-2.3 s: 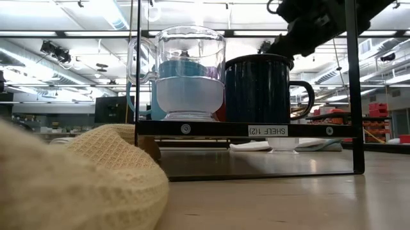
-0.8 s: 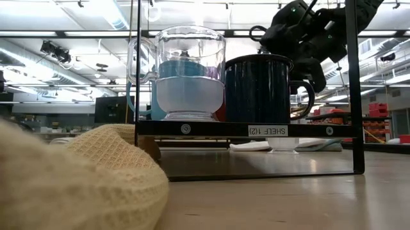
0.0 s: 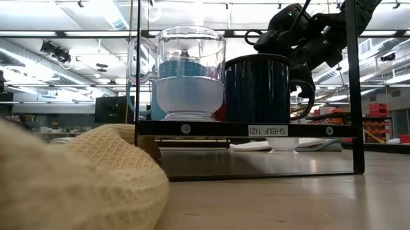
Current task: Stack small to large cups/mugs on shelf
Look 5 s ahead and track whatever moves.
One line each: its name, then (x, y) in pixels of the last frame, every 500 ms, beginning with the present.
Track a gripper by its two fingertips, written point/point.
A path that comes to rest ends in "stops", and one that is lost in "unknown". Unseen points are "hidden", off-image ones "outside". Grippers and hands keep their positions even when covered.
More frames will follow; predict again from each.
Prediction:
clear plastic mug: (183, 73) (183, 73) (183, 73) (193, 61) stops
teal mug: (174, 91) (174, 91) (174, 91) (167, 79) stops
dark blue enamel mug: (263, 89) (263, 89) (263, 89) (274, 84) stops
shiny copper cup: (206, 94) (206, 94) (189, 94) (80, 130) (87, 138) (86, 138) stops
robot's right gripper: (242, 103)/(235, 101) (241, 106)/(236, 103) (242, 108)/(240, 107) (243, 112)/(243, 112) (243, 101)/(243, 101) (256, 75)/(256, 75) (267, 49)/(267, 49) (264, 59)/(264, 59) (266, 65)/(266, 65) (263, 69)/(263, 69) (261, 61)/(261, 61)

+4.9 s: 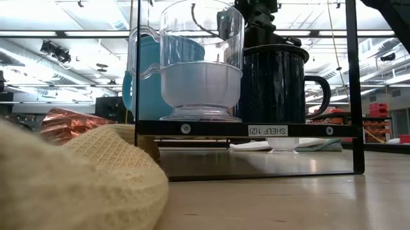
robot's left gripper: outside outside outside outside outside outside (159, 10)/(162, 2) (155, 13)/outside outside (162, 7)/outside (121, 34)/(130, 13)
robot's right gripper: (261, 61)/(261, 61) (259, 70)/(259, 70) (250, 70)/(251, 70) (248, 69)/(251, 70) (238, 60)/(244, 64) (249, 2)/(253, 8) outside outside outside outside outside

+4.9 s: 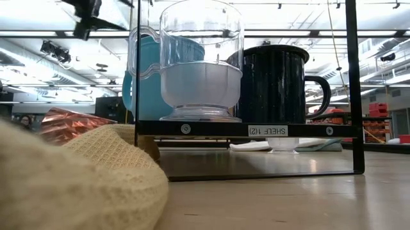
shiny copper cup: (83, 137) (83, 137) (83, 137) (83, 137) (83, 137) (83, 137) (102, 137) (112, 138) (115, 135) (116, 106) (101, 52)
robot's left gripper: (128, 29)/(135, 8) (97, 55)/(113, 37) (59, 79)/(82, 66) (63, 103)/(86, 90) (51, 95)/(73, 83) (46, 106)/(69, 98) (78, 116)/(97, 108) (89, 118)/(100, 112) (98, 114)/(98, 114) (106, 88)/(106, 87) (82, 7)/(82, 6)

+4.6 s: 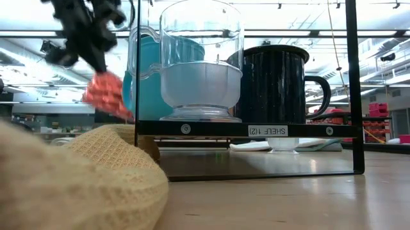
shiny copper cup: (116, 99) (98, 40) (119, 30) (150, 31) (153, 48) (158, 47) (160, 39) (154, 67) hidden hidden hidden
robot's left gripper: (103, 75)/(103, 75) outside outside (124, 2)/(123, 2) (116, 44)/(116, 44) (130, 40)/(130, 40) (130, 34)/(130, 35) (119, 56)/(119, 56) (139, 55)/(138, 55) (150, 59)/(150, 59) (152, 67)/(151, 67)

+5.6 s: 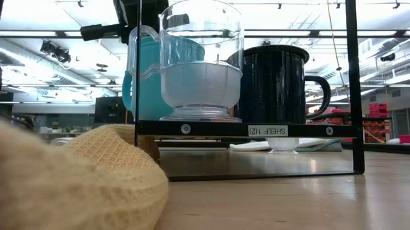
robot's left gripper: (150, 72)/(150, 72) (151, 76)/(149, 76) (150, 79)/(147, 79) (153, 78)/(145, 80) (158, 77)/(142, 81) (164, 75)/(144, 81) (168, 74)/(152, 80) (181, 42)/(171, 50) outside outside outside

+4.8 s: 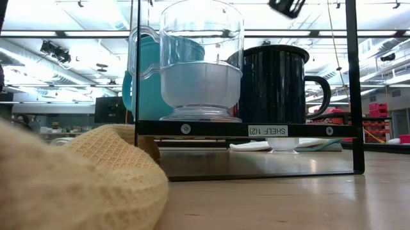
dark blue enamel mug: (274, 84) (274, 84) (274, 84) (274, 84) (274, 84) (265, 88) (258, 90) stops
robot's right gripper: outside outside (254, 12)/(254, 12) (251, 52)/(251, 52) (246, 75)/(246, 75) (239, 79)/(239, 79) (234, 80)/(234, 80) (233, 78)/(233, 78) (239, 36)/(239, 38) (281, 46)/(280, 48) (295, 37)/(295, 37)

